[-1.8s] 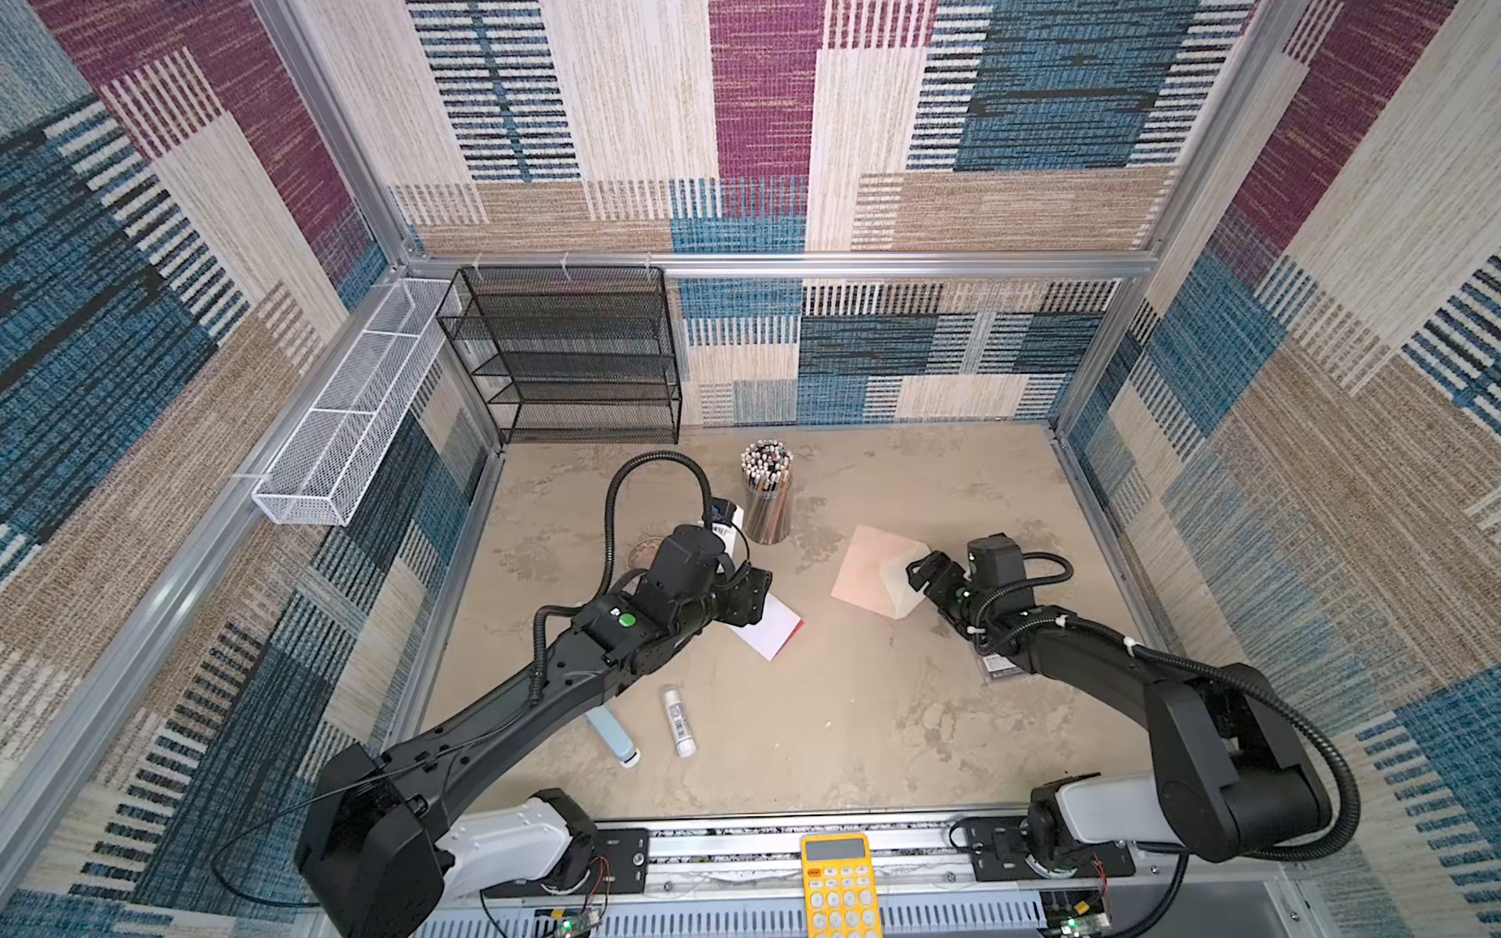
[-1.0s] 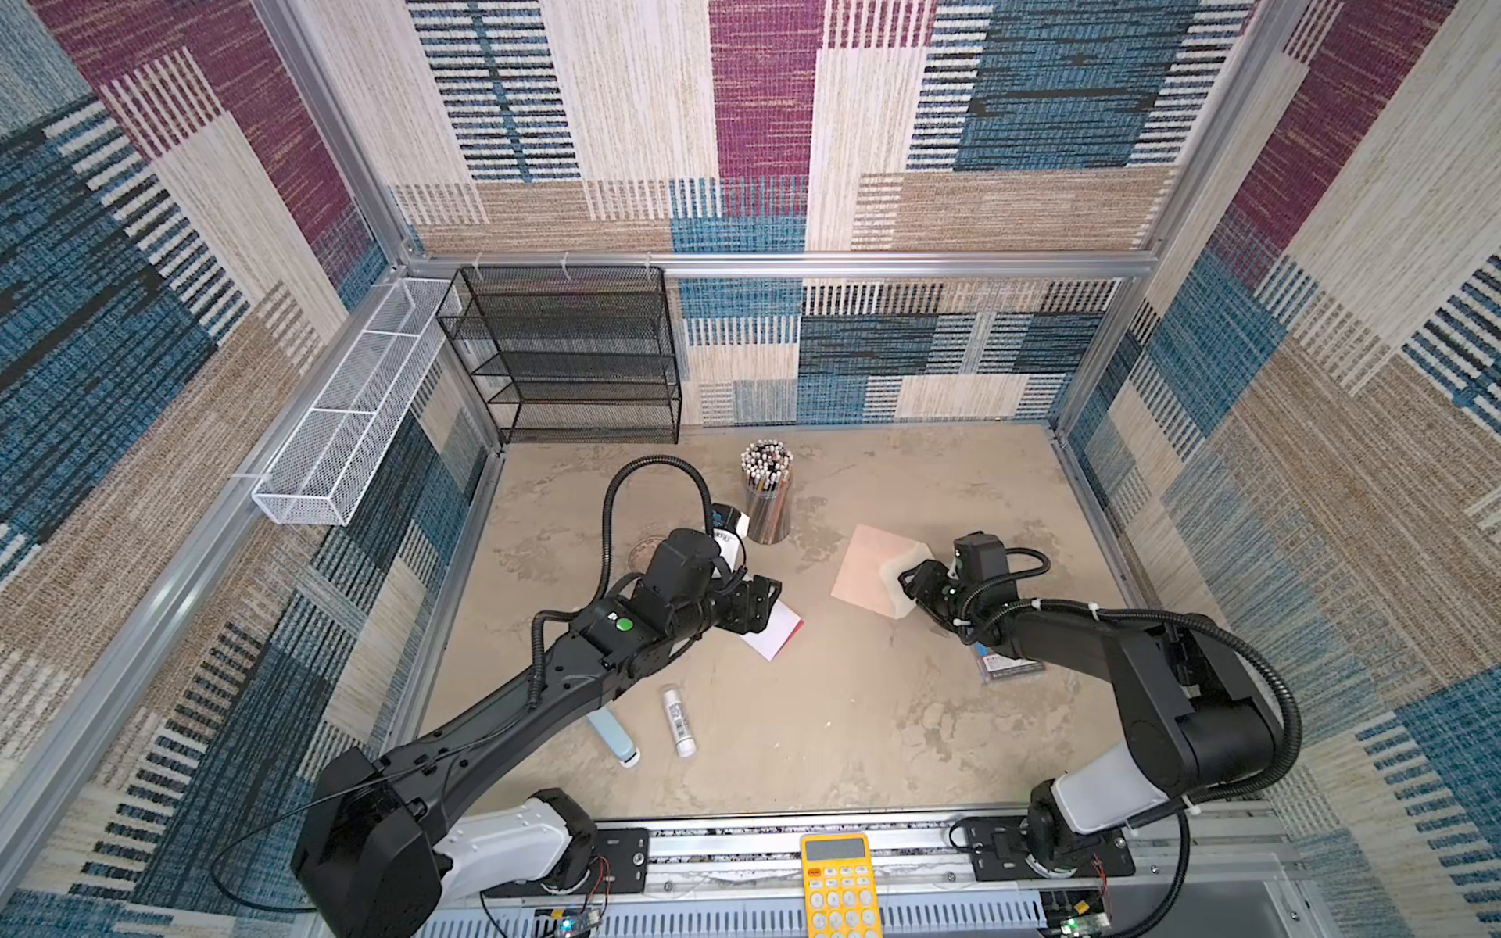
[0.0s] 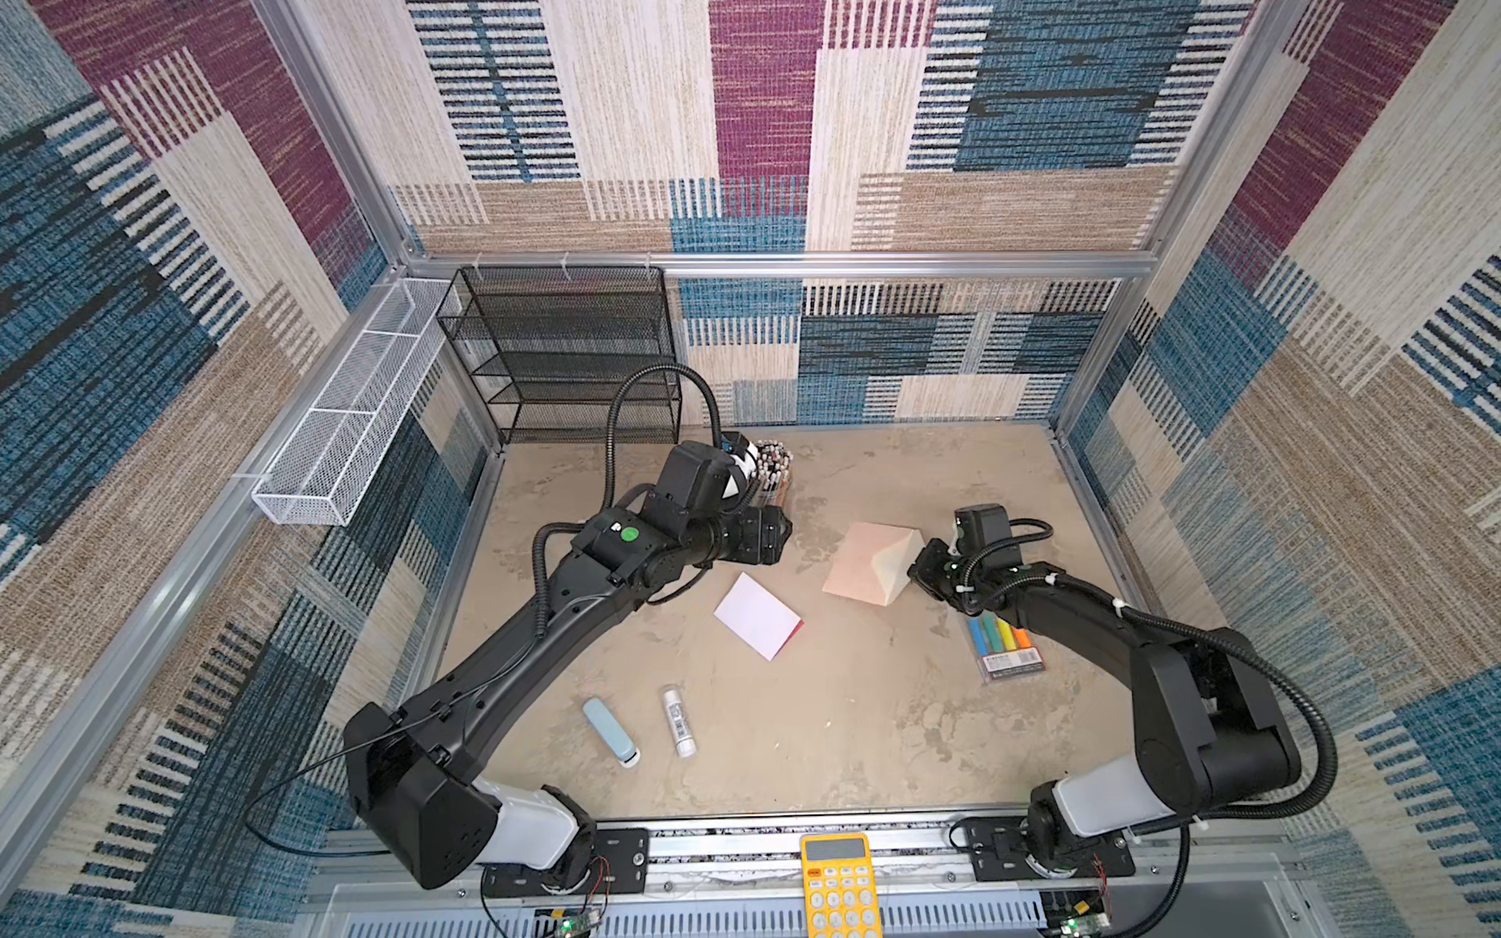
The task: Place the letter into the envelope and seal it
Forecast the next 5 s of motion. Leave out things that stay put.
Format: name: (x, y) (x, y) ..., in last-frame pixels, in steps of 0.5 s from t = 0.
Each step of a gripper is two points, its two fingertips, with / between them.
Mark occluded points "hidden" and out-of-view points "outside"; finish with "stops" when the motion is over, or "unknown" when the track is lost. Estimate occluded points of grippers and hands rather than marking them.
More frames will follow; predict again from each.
peach envelope: (873, 563) (892, 561) (904, 566) (886, 595) (868, 631) (858, 671) stops
robot's left gripper: (743, 523)/(788, 527) (740, 513)/(786, 513) (751, 509)/(796, 506) (734, 552)/(776, 553) (727, 558)/(769, 561) (722, 557)/(763, 563) (714, 563)/(755, 569) stops
robot's right gripper: (912, 570)/(913, 570) (916, 549)/(917, 550) (933, 560)/(933, 561) (915, 605)/(916, 606) (891, 629)/(892, 629) (902, 678)/(903, 679) (901, 686)/(901, 686) (898, 688)/(899, 689) (898, 683)/(903, 685) (892, 674)/(909, 681) (894, 642)/(925, 651)

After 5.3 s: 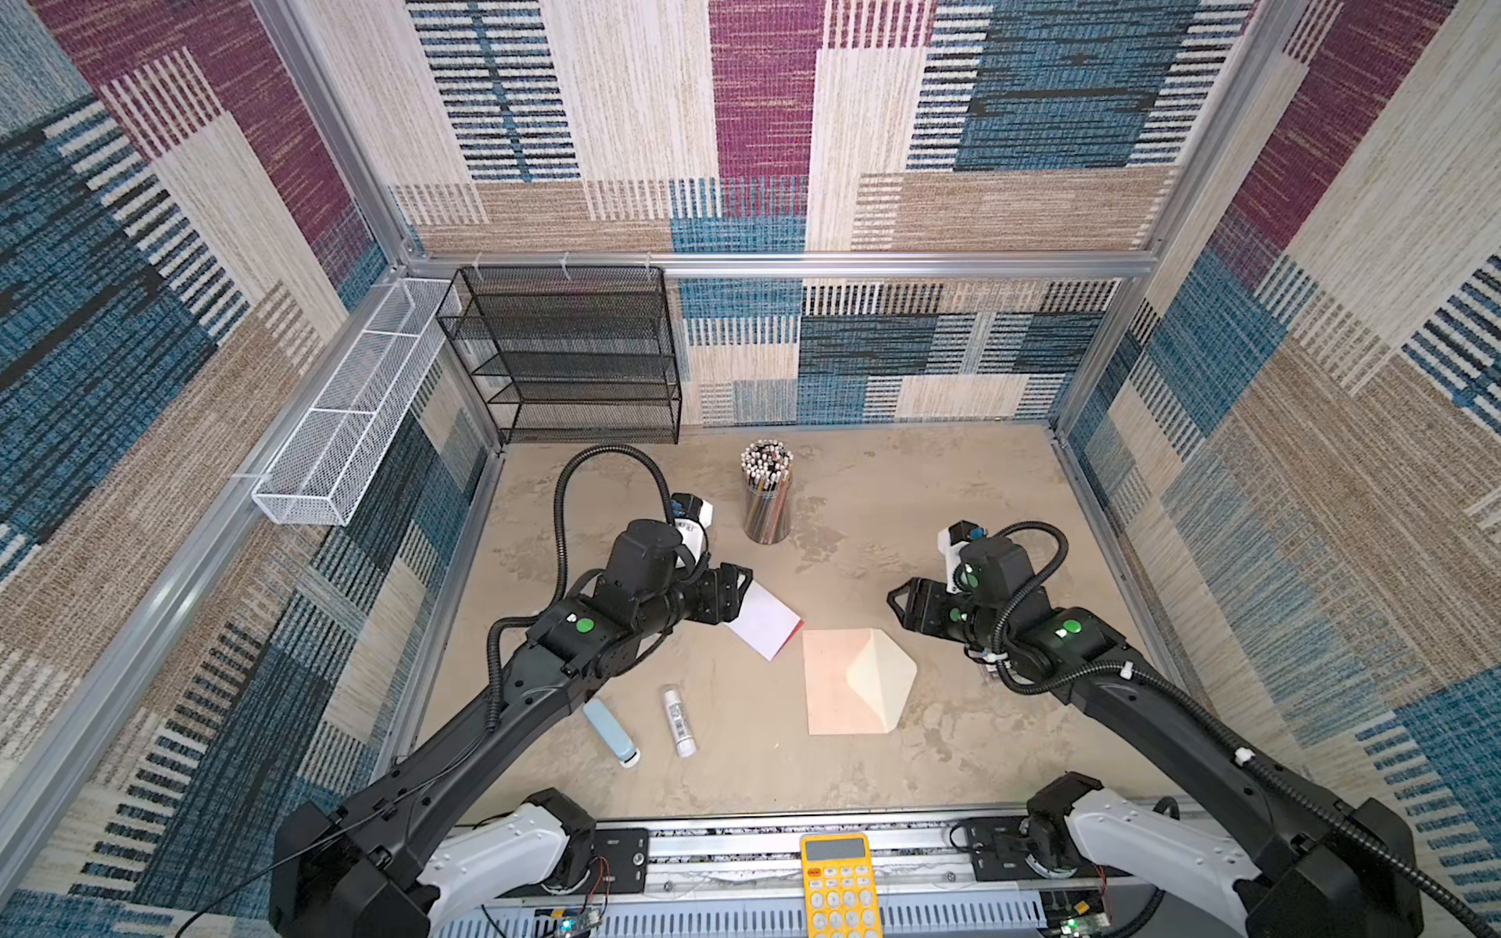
white and red letter: (758, 617) (758, 617) (757, 617) (756, 617) (758, 594) (762, 557) (776, 534) (778, 531) (776, 535) (775, 543) (772, 553)
robot's left gripper: (709, 569)/(750, 575) (688, 586)/(731, 589) (688, 635)/(726, 630) (690, 643)/(728, 636) (685, 633)/(724, 625) (676, 589)/(713, 576) (717, 545)/(736, 532) (737, 540)/(752, 528) (747, 534)/(757, 525) stops
robot's right gripper: (888, 598)/(921, 605) (818, 576)/(846, 577) (784, 599)/(810, 598) (769, 613)/(788, 612) (770, 608)/(772, 608) (761, 544)/(761, 544) (793, 534)/(793, 534) (796, 532)/(796, 532) (791, 537)/(792, 537) (795, 543)/(795, 543) (802, 553)/(819, 554)

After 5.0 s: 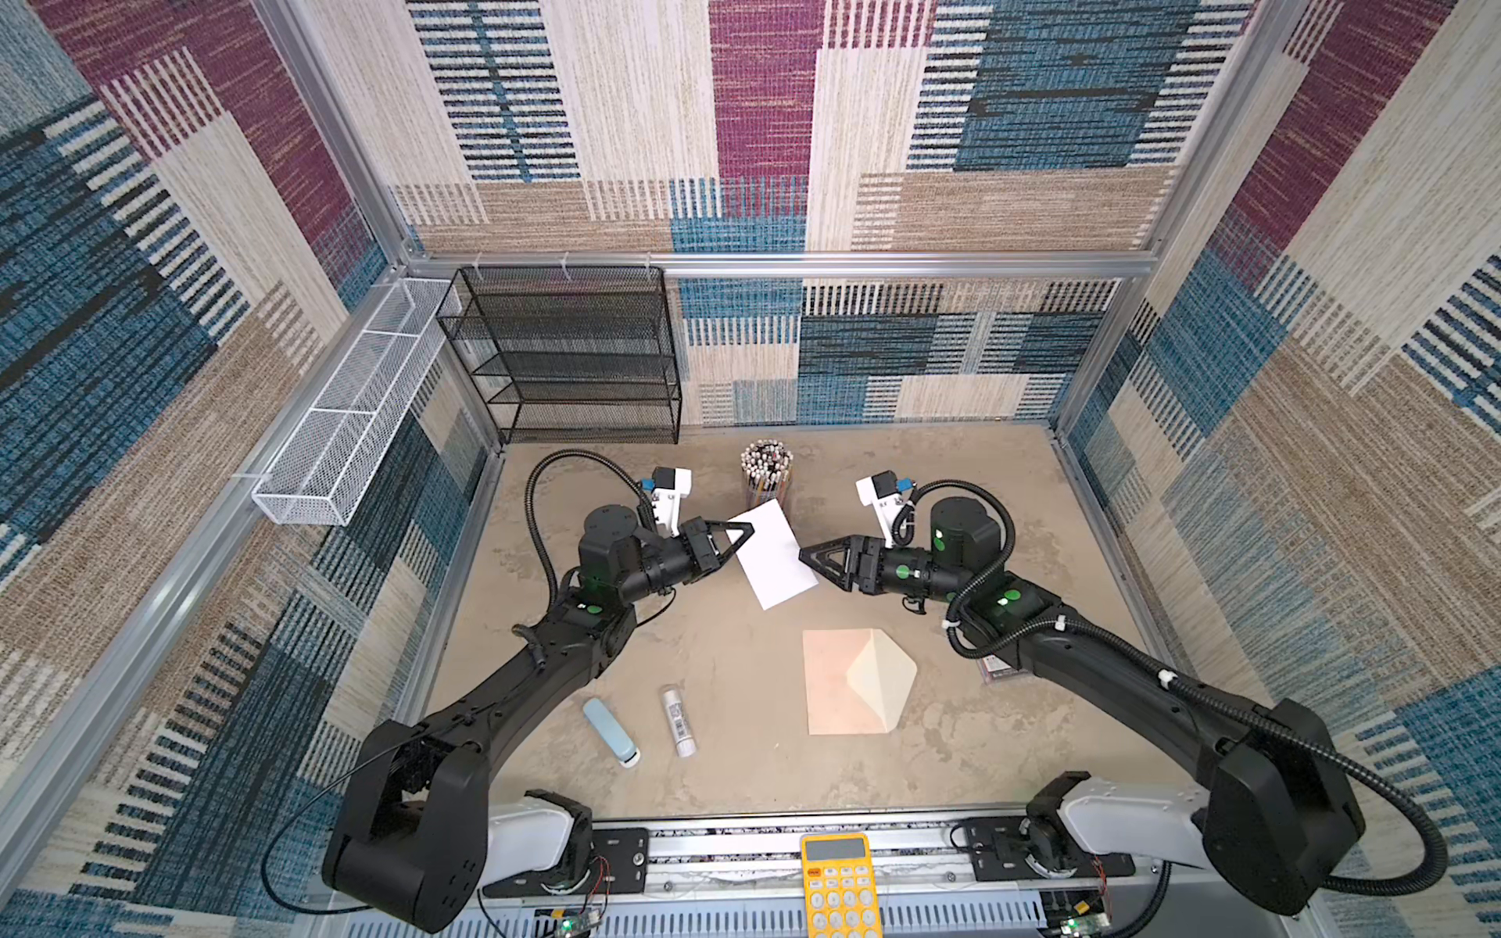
white and red letter: (772, 553) (784, 566) (797, 579) (797, 584) (800, 586) (802, 589) (804, 584) (877, 610) (888, 628) (899, 647) (910, 666)
robot's left gripper: (751, 529)/(752, 529) (773, 544)/(773, 544) (783, 550)/(783, 550) (786, 554)/(786, 554) (786, 556)/(786, 556) (789, 558)/(789, 558) (780, 558)/(789, 557) (766, 596)/(785, 596) (809, 656)/(818, 656) (817, 671)/(819, 671) (815, 677)/(816, 677)
robot's right gripper: (802, 553)/(819, 554) (808, 592)/(827, 591) (803, 594)/(811, 593) (800, 590)/(804, 590) (797, 588)/(799, 588) (791, 590)/(793, 591) (794, 588)/(794, 588) (866, 613)/(866, 613) (891, 662)/(892, 662) stops

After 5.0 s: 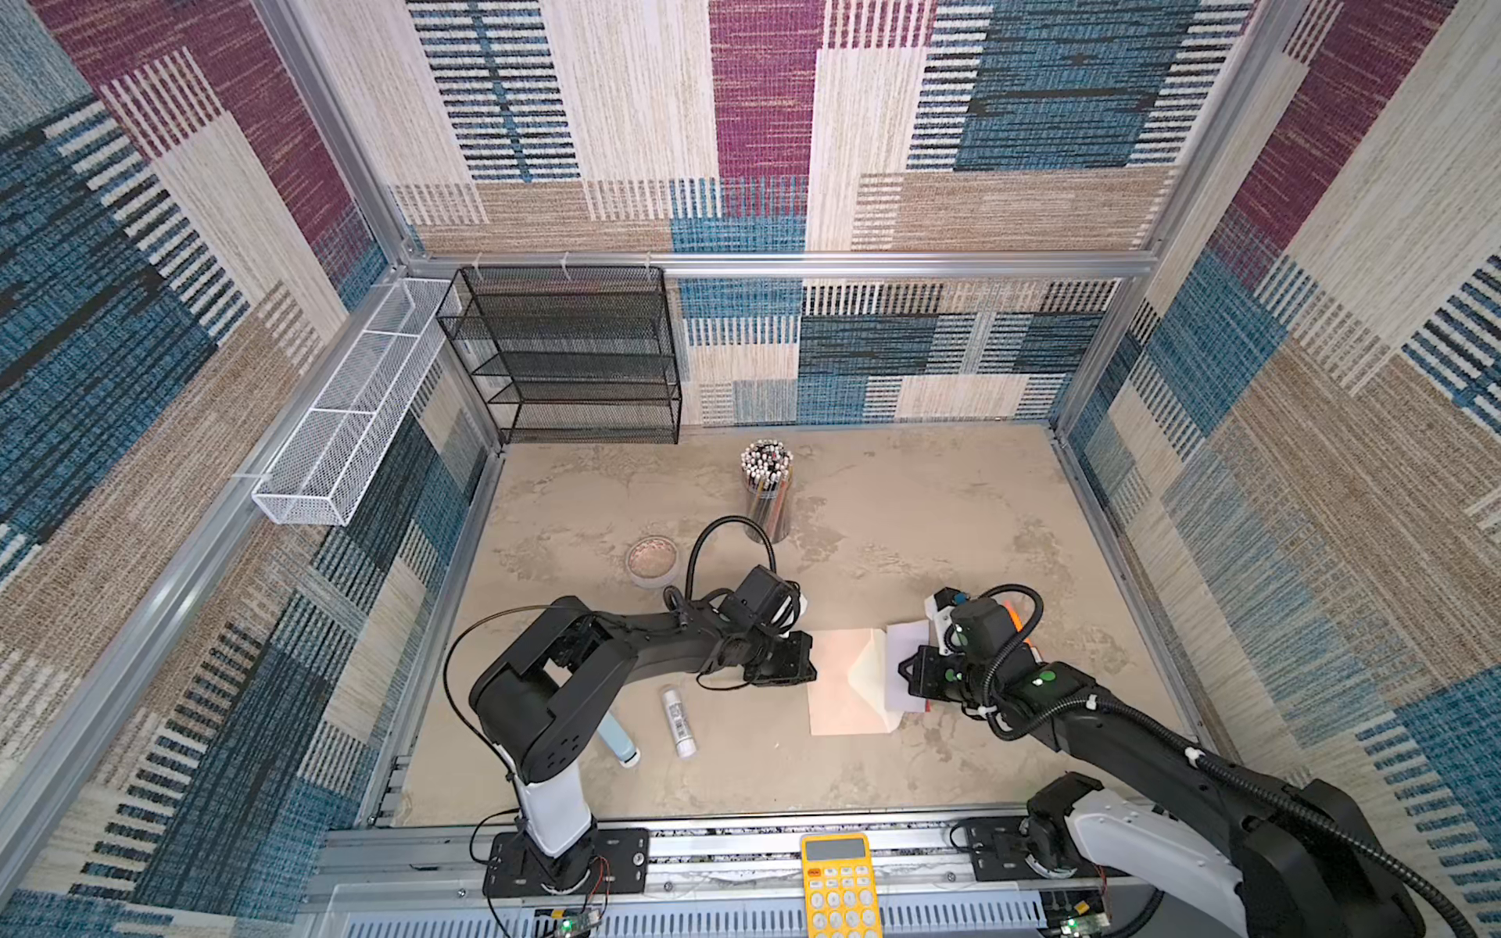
peach envelope: (856, 682) (854, 682) (851, 684) (849, 686) (846, 686) (839, 685) (832, 683) (820, 680) stops
white and red letter: (910, 666) (908, 671) (901, 677) (896, 678) (893, 676) (886, 677) (879, 678) (867, 677) (856, 676) stops
robot's left gripper: (815, 677)/(816, 677) (811, 678)/(811, 678) (811, 676)/(811, 676) (809, 676)/(810, 676) (811, 677)/(812, 677) (811, 677)/(811, 677) (793, 673)/(793, 673) (766, 673)/(766, 673) stops
robot's right gripper: (900, 669)/(901, 669) (900, 674)/(901, 674) (894, 681)/(894, 681) (888, 681)/(889, 681) (887, 683)/(887, 683) (887, 686)/(887, 686) (873, 682)/(873, 682) (853, 679)/(853, 679) stops

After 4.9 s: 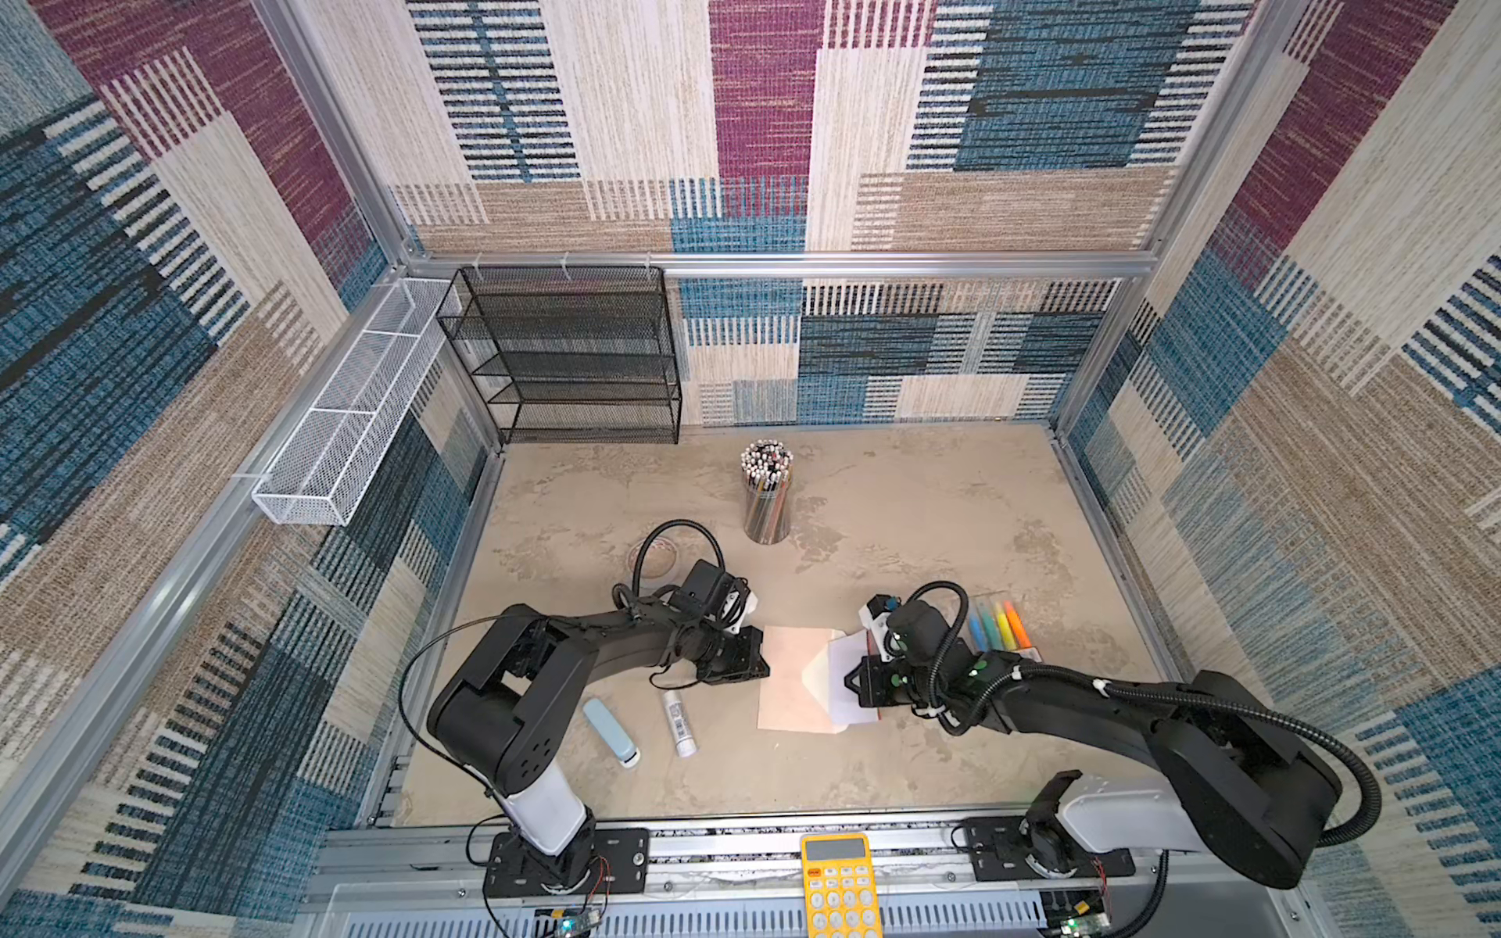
white and red letter: (851, 678) (849, 678) (847, 678) (843, 677) (836, 676) (826, 674) stops
robot's right gripper: (846, 683)/(846, 683) (851, 688)/(851, 688) (846, 685)/(846, 686) (843, 684)/(843, 684) (832, 676)/(833, 677) (823, 679)/(824, 679) (815, 676)/(830, 677) (821, 672)/(841, 673) (839, 678)/(846, 678) stops

